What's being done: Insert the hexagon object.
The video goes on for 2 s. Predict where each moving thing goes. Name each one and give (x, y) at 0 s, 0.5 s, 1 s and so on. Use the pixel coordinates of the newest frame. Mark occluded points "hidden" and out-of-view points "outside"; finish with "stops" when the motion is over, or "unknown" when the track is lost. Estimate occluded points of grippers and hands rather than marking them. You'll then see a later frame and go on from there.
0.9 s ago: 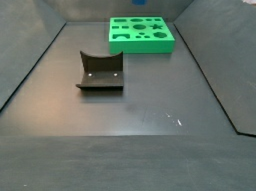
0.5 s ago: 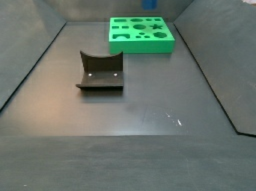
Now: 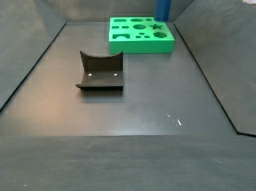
blue hexagonal peg: (162, 10) (166, 15) (164, 17) (162, 18) (161, 19)

